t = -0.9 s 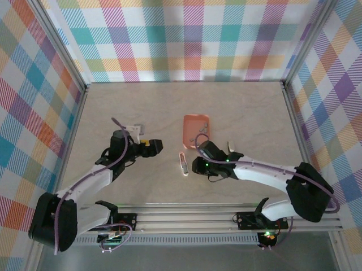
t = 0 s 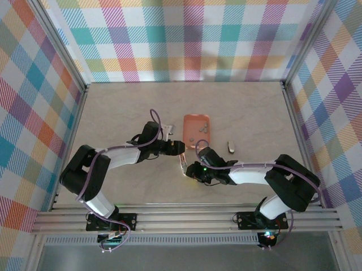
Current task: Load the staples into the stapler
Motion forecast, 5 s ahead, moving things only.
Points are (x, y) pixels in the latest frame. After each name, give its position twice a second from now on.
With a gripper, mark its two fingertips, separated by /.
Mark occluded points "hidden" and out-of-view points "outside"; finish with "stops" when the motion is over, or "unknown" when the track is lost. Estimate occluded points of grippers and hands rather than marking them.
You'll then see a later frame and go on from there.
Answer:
robot's left gripper: (177, 147)/(186, 148) (185, 149)/(191, 150) (188, 149)/(192, 150) (184, 149)/(190, 150) (183, 152)/(189, 152) (186, 153)/(190, 154) (188, 157)/(190, 157) (186, 163)/(187, 163) stops

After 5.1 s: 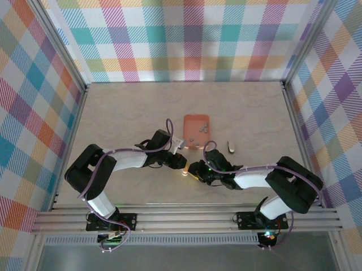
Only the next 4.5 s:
robot's left gripper: (186, 165)/(187, 165) (186, 165)/(187, 165) (186, 165)/(187, 165) (187, 165)/(188, 165) (187, 165)/(188, 165) (186, 165)/(187, 165) (185, 164)/(187, 165) (177, 156)/(185, 159) (132, 127)/(152, 127) (103, 139)/(123, 134)
robot's right gripper: (187, 170)/(190, 173) (187, 170)/(190, 173) (188, 170)/(191, 173) (186, 168)/(189, 171) (185, 170)/(188, 172) (185, 170)/(187, 172) (185, 172)/(187, 174) (186, 168)/(191, 171) (208, 141)/(221, 145) (239, 133)/(259, 135)

